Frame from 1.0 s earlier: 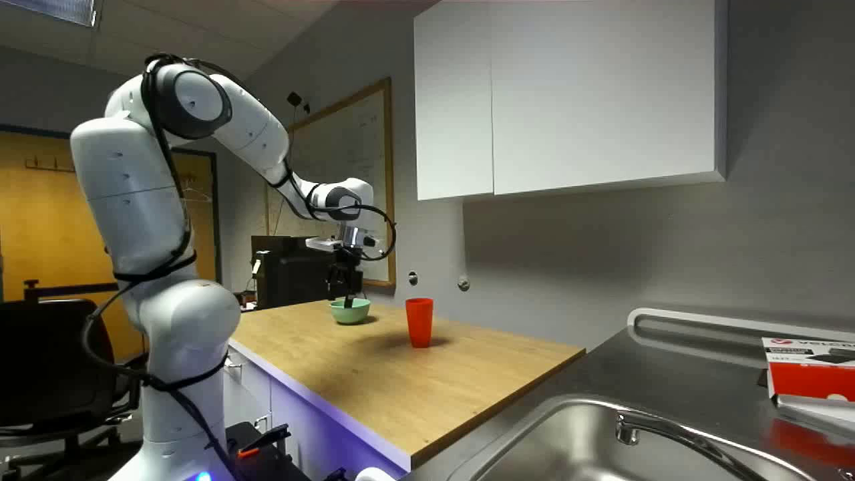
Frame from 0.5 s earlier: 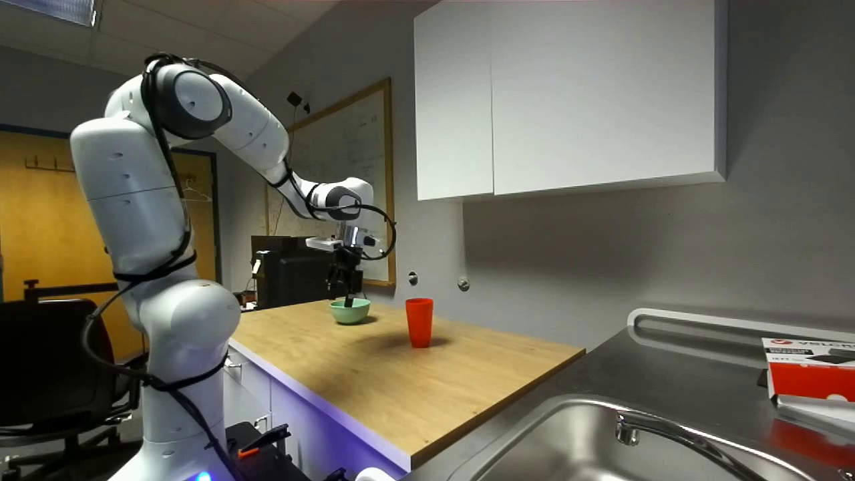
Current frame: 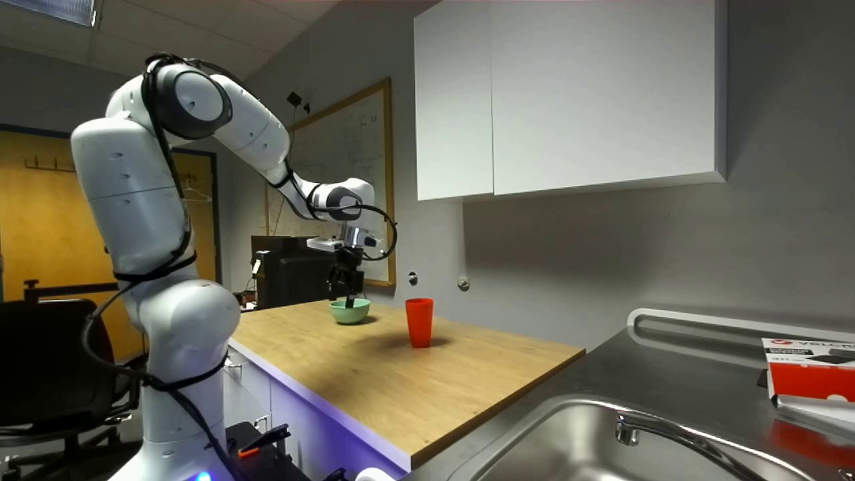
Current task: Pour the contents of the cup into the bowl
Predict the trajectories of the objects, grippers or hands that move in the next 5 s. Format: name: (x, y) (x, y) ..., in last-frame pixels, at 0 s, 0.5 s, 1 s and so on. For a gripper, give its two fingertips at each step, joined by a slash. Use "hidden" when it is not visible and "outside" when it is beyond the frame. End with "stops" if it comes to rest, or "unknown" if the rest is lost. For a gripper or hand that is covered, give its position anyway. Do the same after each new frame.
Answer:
red plastic cup: (419, 322) (419, 322) (419, 322) (419, 322) (419, 322) (419, 322) (416, 320) (404, 312) (384, 303) (368, 298) (362, 295)
gripper: (349, 307)/(333, 301) (369, 301)/(355, 294) (398, 291)/(385, 284) (417, 299)/(404, 292) (427, 310)/(414, 303) (429, 316)/(423, 312) (425, 309)/(424, 309) (413, 301)/(412, 301) (388, 288)/(388, 289) (372, 282)/(371, 282) (362, 281)/(362, 281)

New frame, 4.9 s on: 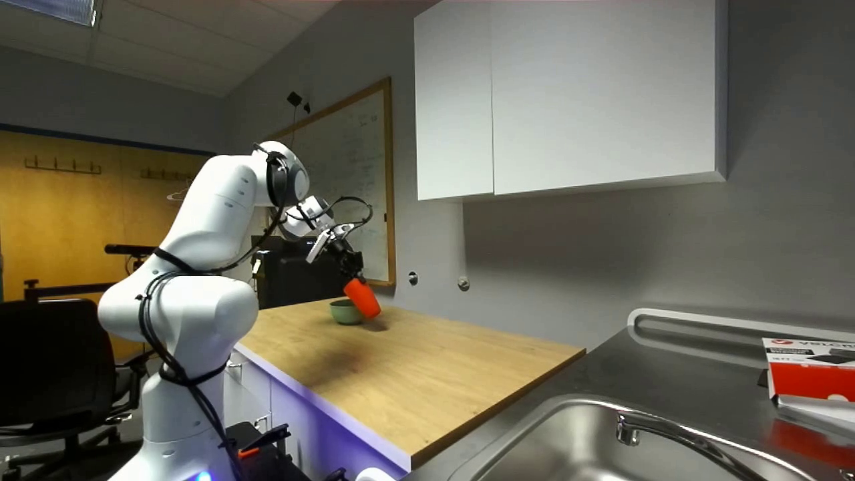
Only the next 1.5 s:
red plastic cup: (362, 298) (362, 288) (362, 279) (366, 270)
gripper: (364, 282)/(363, 282) (359, 273)/(358, 274) (353, 265)/(353, 266) (355, 259)/(355, 259)

